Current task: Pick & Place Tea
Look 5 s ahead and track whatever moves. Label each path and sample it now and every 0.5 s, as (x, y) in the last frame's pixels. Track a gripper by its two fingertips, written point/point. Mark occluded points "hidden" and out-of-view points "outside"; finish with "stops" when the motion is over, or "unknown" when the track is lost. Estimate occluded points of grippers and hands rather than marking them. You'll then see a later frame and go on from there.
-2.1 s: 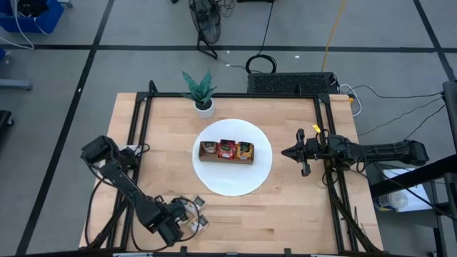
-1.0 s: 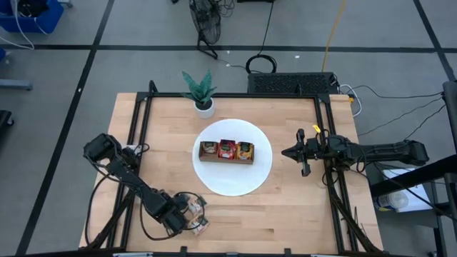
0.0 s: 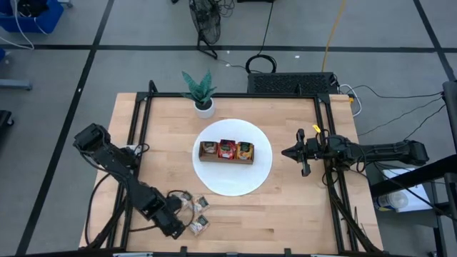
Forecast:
beige tea bag: hidden hidden hidden hidden (187, 212) (200, 174) (208, 147) stops
beige tea bag: (199, 225) (199, 225) (199, 225) (199, 225) (208, 226) stops
robot's left gripper: (168, 225)/(172, 229) (164, 224)/(176, 227) (165, 226)/(176, 227) (173, 229)/(178, 230) (182, 226)/(182, 226) (193, 163)/(193, 163) (205, 144)/(205, 144) (207, 147)/(207, 147) (207, 147)/(210, 149) (208, 146)/(214, 151) (208, 146)/(211, 154)

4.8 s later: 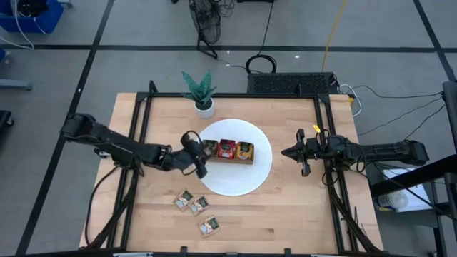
robot's left gripper: (210, 146)/(214, 154) (212, 144)/(213, 153) (215, 143)/(214, 151) (213, 145)/(212, 154) (213, 149)/(212, 151) (212, 149)/(212, 149) (212, 148)/(212, 148) (210, 148)/(210, 148) (210, 146)/(210, 147) (209, 140)/(209, 144) (202, 144)/(204, 153)

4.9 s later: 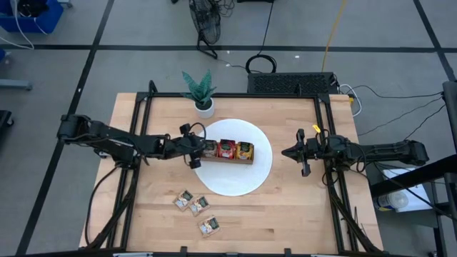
beige tea bag: (184, 201) (184, 201) (184, 201) (184, 201) (186, 202) (188, 203) (192, 192) (201, 162) (204, 149) (207, 146) (209, 147)
robot's left gripper: (206, 139)/(208, 147) (179, 189)/(181, 197) (168, 196)/(173, 201) (177, 199)/(181, 203) (176, 199)/(181, 202) (179, 201)/(180, 202) (185, 194)/(185, 194) (194, 156)/(194, 156) (196, 147)/(196, 147) (201, 146)/(201, 146) (204, 147)/(204, 147)

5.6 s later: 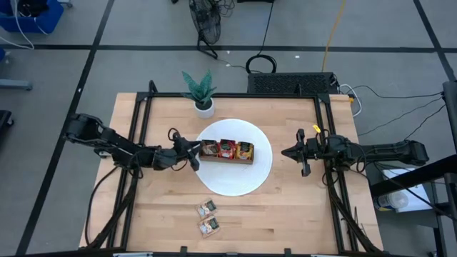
robot's left gripper: (203, 142)/(205, 145) (208, 140)/(210, 147) (211, 139)/(212, 147) (214, 143)/(215, 150) (216, 146)/(216, 150) (218, 144)/(218, 144) (216, 143)/(216, 143) (209, 143)/(209, 143) (209, 143)/(209, 143) (213, 144)/(213, 144) (214, 144)/(214, 145)

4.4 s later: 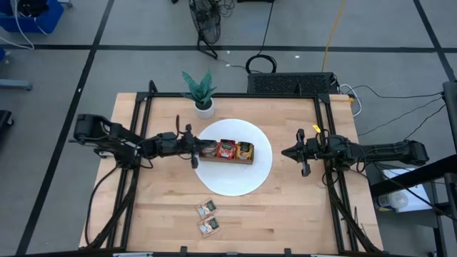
robot's left gripper: (212, 144)/(212, 144) (214, 145)/(214, 145) (211, 137)/(213, 140) (211, 138)/(214, 145) (214, 144)/(215, 147) (211, 152)/(211, 152) (211, 153)/(211, 153) (213, 146)/(213, 147) (222, 152)/(223, 152) (227, 155)/(227, 155) (229, 155)/(229, 156)

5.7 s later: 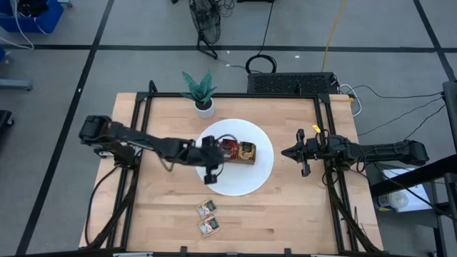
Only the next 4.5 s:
beige tea bag: (206, 208) (206, 208) (206, 206) (207, 205) (209, 205) hidden (196, 189) hidden hidden hidden
robot's left gripper: (225, 159)/(225, 161) (211, 202)/(211, 206) (198, 206)/(197, 218) (207, 208)/(204, 220) (201, 202)/(200, 214) (215, 204)/(217, 216) (200, 198)/(204, 209) (196, 197)/(202, 206) (190, 200)/(198, 207) (192, 208)/(193, 208)

